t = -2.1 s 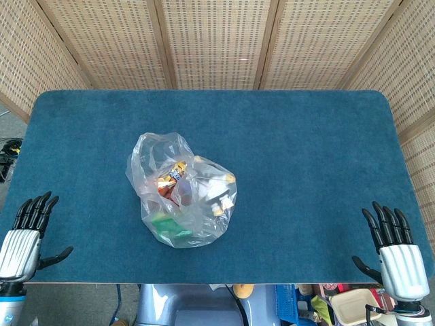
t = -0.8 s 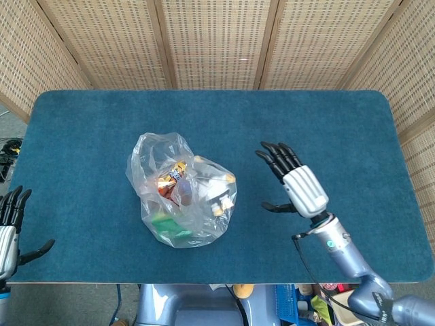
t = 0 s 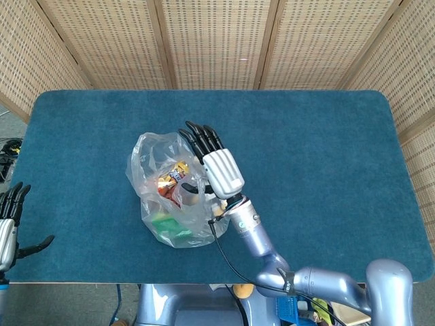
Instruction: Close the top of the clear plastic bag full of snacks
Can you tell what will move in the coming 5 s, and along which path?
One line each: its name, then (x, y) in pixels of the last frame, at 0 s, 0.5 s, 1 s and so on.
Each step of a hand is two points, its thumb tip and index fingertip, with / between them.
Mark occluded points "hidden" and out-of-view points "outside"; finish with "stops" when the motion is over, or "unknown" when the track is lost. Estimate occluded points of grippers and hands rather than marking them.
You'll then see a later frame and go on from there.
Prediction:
left robot hand: (54, 236)/(30, 185) (55, 234)/(32, 183) (57, 236)/(36, 185) (60, 233)/(40, 182) (79, 222)/(64, 171) (106, 195)/(101, 144) (121, 172)/(123, 129) (128, 173)/(137, 134) (137, 176)/(156, 140) (146, 174)/(179, 144) (145, 179)/(173, 128)
right robot hand: (182, 185)/(179, 130) (171, 178)/(179, 120) (174, 173)/(188, 112) (181, 163)/(187, 115) (188, 164)/(190, 119) (200, 163)/(201, 117) (203, 165)/(203, 120) (203, 165)/(205, 119) (201, 169)/(202, 124) (199, 173)/(199, 129) (203, 175)/(202, 130)

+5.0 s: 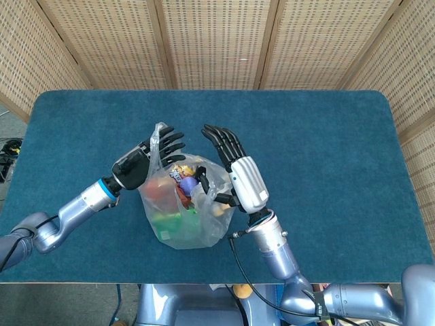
left robot hand: (145, 179)/(173, 128) (147, 184)/(177, 142) (147, 197)/(184, 179) (158, 210)/(198, 185) (166, 218)/(204, 187) (175, 224)/(213, 194) (185, 230)/(221, 198) (199, 232)/(233, 201) (211, 235)/(245, 204) (214, 236)/(244, 200) (210, 232)/(240, 195)
right robot hand: (203, 175)/(202, 130) (211, 171)/(212, 125) (207, 167)/(207, 118) (195, 164)/(192, 116) (189, 164)/(182, 118) (177, 168)/(167, 122) (167, 169)/(155, 125) (156, 170)/(143, 127) (156, 166)/(142, 122) (155, 168)/(139, 125) (154, 168)/(139, 126)

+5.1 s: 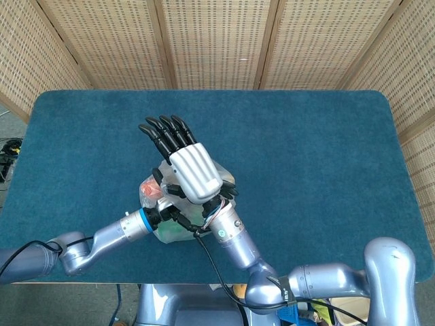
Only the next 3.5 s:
clear plastic bag of snacks: (187, 197) (186, 195) (186, 195) (187, 196) (187, 196) (188, 196) (189, 193) (179, 192)
left robot hand: (209, 231)/(239, 194) (214, 228)/(245, 190) (220, 222)/(246, 180) (222, 212)/(241, 168) (224, 203)/(236, 156) (220, 196)/(226, 141) (204, 177)/(205, 146) (185, 163)/(182, 148)
right robot hand: (154, 168)/(139, 126) (151, 177)/(136, 130) (162, 187)/(140, 132) (197, 185)/(175, 132) (238, 179)/(218, 132) (307, 181)/(306, 134) (328, 198)/(337, 153) (327, 217)/(338, 173)

